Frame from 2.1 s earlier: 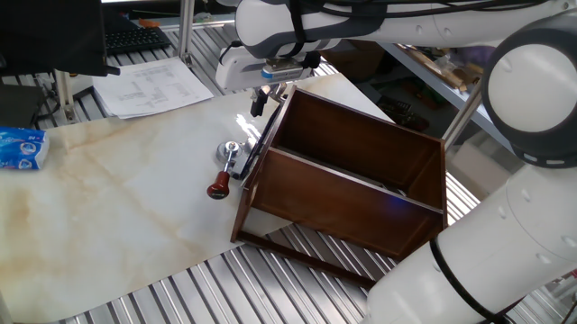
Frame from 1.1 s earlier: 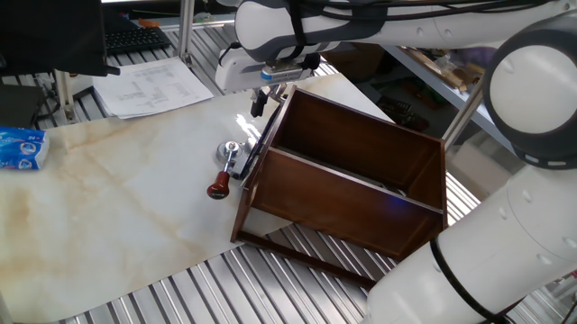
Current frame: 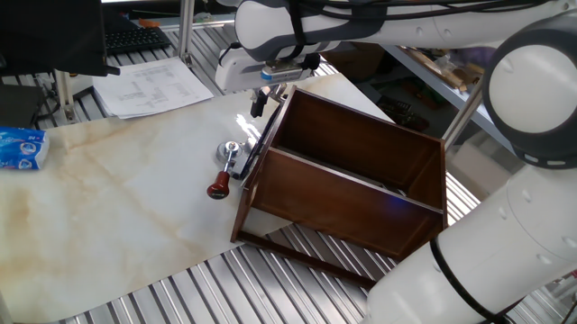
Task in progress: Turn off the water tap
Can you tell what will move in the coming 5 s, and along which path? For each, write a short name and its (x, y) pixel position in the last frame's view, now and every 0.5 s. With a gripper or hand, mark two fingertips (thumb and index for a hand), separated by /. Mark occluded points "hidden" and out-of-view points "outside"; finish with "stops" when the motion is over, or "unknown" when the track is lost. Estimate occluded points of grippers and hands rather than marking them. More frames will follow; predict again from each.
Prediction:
gripper: (256, 116)/(256, 116) (256, 116)/(256, 116) (256, 115)/(256, 115) (256, 115)/(256, 115) (256, 116)/(256, 116) (254, 114)/(254, 114) (252, 108)/(252, 108) (256, 105)/(256, 105) (255, 102)/(255, 102) stops

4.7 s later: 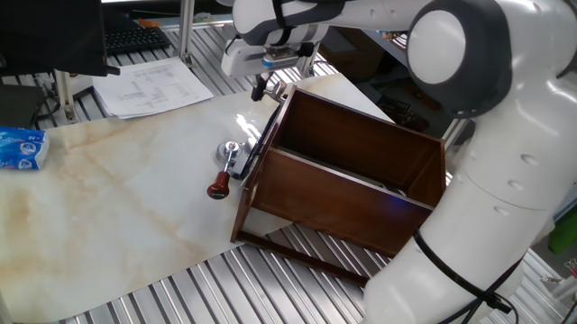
gripper: (256, 99)/(256, 99) (257, 99)/(257, 99) (257, 99)/(257, 99) (258, 100)/(258, 100) (264, 99)/(264, 99) (269, 95)/(269, 95) (269, 91)/(269, 91) (270, 93)/(270, 93) (276, 95)/(276, 95) stops

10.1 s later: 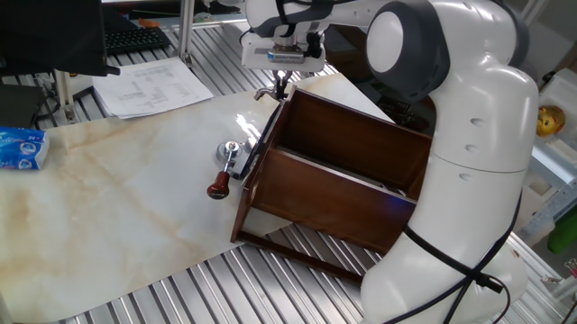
human hand: outside (243, 82)/(245, 94) (271, 86)/(275, 97) (272, 86)/(278, 99) (272, 86)/(278, 101) stops

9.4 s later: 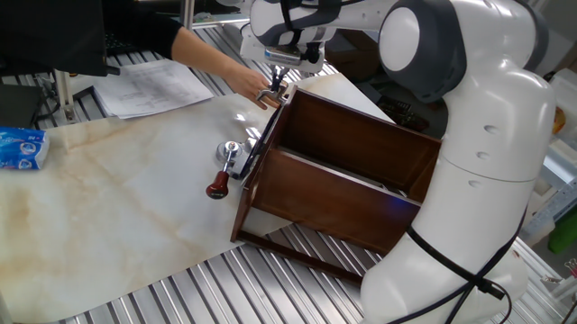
gripper: (274, 90)/(274, 90) (275, 90)/(275, 90) (275, 91)/(275, 91) (274, 91)/(274, 91) (272, 90)/(272, 90) (269, 85)/(269, 85) (266, 80)/(266, 80) stops

